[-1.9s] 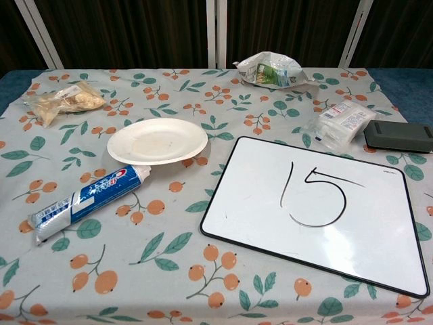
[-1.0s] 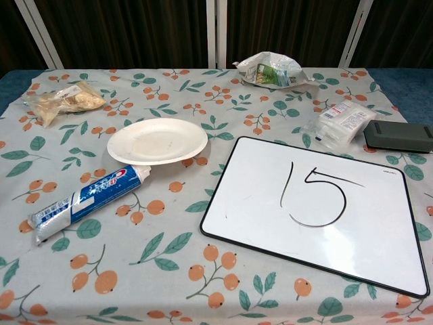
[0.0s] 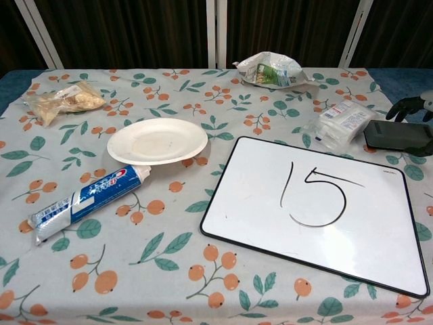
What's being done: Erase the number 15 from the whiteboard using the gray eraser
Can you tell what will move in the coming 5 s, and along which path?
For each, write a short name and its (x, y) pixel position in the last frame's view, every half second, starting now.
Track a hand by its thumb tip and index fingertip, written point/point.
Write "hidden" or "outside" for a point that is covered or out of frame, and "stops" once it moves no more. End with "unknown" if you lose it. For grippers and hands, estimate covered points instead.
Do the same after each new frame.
gray eraser: (399, 136) (398, 136) (399, 137) (400, 137) (400, 127) (371, 154) (359, 204) (338, 211) (315, 177) (304, 152) (306, 169)
five-fingered robot hand: (405, 150)/(387, 118) (399, 146)/(384, 121) (397, 145)/(383, 123) (397, 145)/(384, 124) (397, 136)/(384, 114) (373, 166)/(349, 140) (365, 219)/(333, 191) (344, 226)/(314, 199) (318, 190)/(295, 164) (305, 164)/(286, 140) (308, 182)/(287, 157)

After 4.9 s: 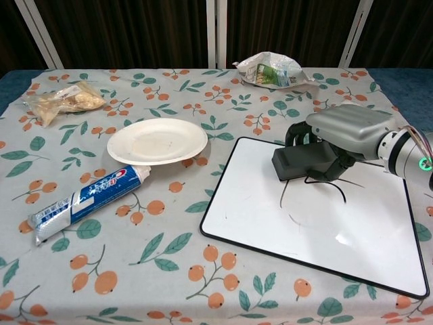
gray eraser: (306, 160) (304, 203) (306, 195) (325, 170) (337, 192) (330, 219) (311, 189) (318, 177) (356, 182) (403, 147) (432, 123)
five-fingered robot hand: (308, 173)/(288, 148) (308, 217)/(280, 190) (309, 209)/(282, 182) (327, 184)/(304, 158) (339, 208)/(313, 180) (335, 235)/(304, 206) (313, 204)/(288, 176) (319, 192)/(296, 165) (358, 198)/(330, 168) (404, 161)/(383, 132) (432, 131)/(417, 108)

